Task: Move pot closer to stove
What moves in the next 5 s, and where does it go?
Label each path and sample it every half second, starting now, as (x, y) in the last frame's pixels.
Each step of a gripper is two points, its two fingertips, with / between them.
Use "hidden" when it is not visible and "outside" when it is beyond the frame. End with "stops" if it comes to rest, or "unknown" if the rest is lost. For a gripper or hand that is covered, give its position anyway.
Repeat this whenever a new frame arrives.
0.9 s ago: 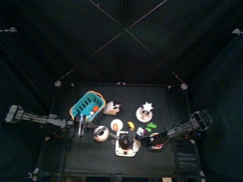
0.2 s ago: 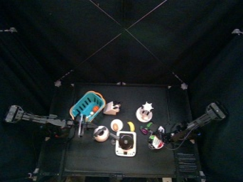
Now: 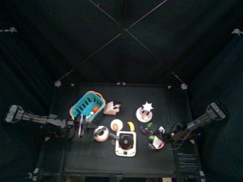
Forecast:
pot with toy vegetables: (156, 141) (156, 141) (156, 141) (156, 141) (156, 141) (156, 142) (157, 144) (158, 146) (155, 146) (150, 145) (145, 145)
white slotted spatula: (158, 138) (158, 138) (157, 139) (158, 138) (161, 137) (165, 137) (165, 138) (165, 139) (163, 138) (159, 138) (156, 137)
robot's left gripper: (97, 128)/(97, 128) (102, 130)/(100, 137) (107, 131)/(106, 140) stops
robot's right gripper: (146, 141)/(150, 134) (146, 141)/(149, 134) (146, 141)/(149, 135) (146, 142)/(149, 135) (151, 138)/(156, 132) (158, 141)/(163, 136) (161, 142)/(166, 137) (159, 142)/(163, 138) (159, 139)/(159, 139) (154, 138)/(154, 137) (149, 138)/(149, 138)

